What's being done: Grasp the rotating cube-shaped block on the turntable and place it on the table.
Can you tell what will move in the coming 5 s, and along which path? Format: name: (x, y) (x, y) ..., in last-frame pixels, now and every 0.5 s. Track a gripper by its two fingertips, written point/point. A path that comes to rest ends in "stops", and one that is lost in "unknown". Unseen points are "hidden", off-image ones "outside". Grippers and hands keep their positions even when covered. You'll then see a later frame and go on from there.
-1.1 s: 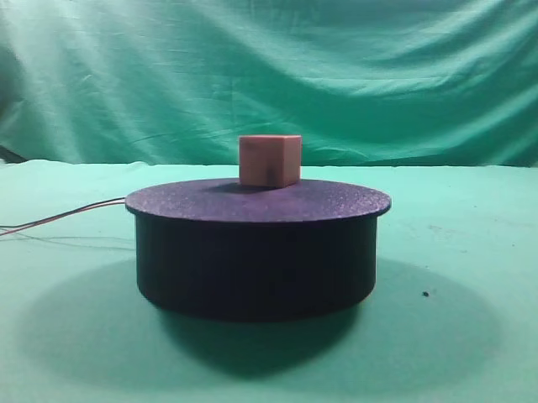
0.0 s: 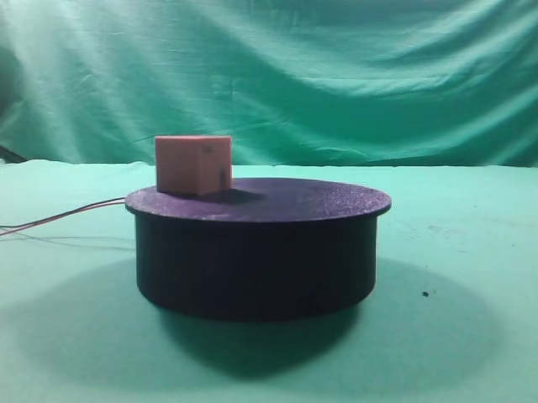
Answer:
pink cube block: (193, 165) (190, 169) (220, 173) (265, 175) (301, 171) (333, 166) (378, 145) (498, 134) (488, 240) stops
black robot gripper: outside outside outside outside outside (273, 115)/(389, 136) (337, 131)/(390, 126) (454, 120)/(506, 114) (441, 171)/(496, 171) (444, 70)/(498, 78) outside

